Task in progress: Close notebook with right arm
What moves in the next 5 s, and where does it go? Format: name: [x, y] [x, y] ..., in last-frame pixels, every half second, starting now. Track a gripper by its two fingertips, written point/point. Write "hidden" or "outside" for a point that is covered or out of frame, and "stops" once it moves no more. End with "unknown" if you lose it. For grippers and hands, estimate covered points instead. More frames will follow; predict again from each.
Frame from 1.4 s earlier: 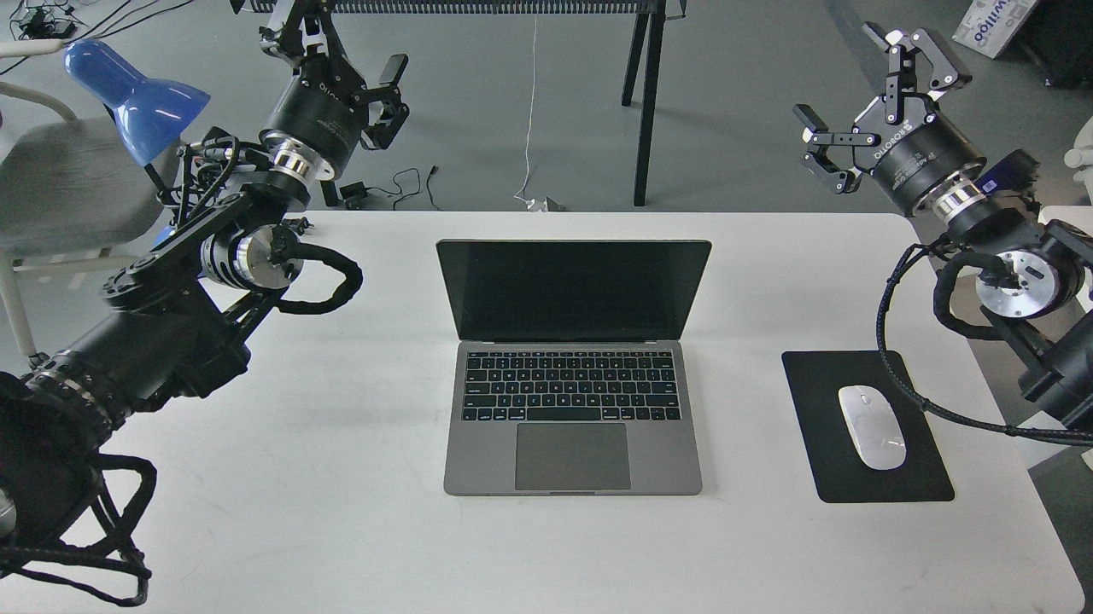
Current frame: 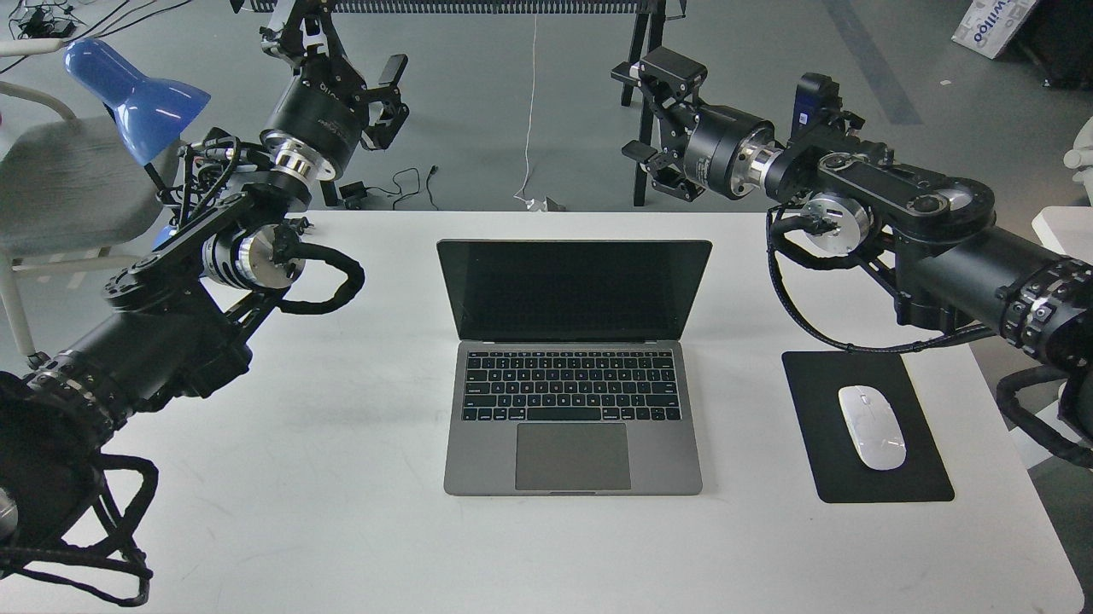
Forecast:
gray laptop: [574, 365] [574, 370] [574, 378] [574, 399] [572, 413] stops
robot's right gripper: [613, 80]/[624, 150] [577, 136]/[605, 193] [563, 162]/[592, 220] [554, 231]/[585, 285] [558, 317]/[593, 365] [563, 387]/[601, 430] [571, 409]/[610, 449] [560, 211]/[584, 269] outside/[696, 36] outside/[731, 77] outside/[734, 77]

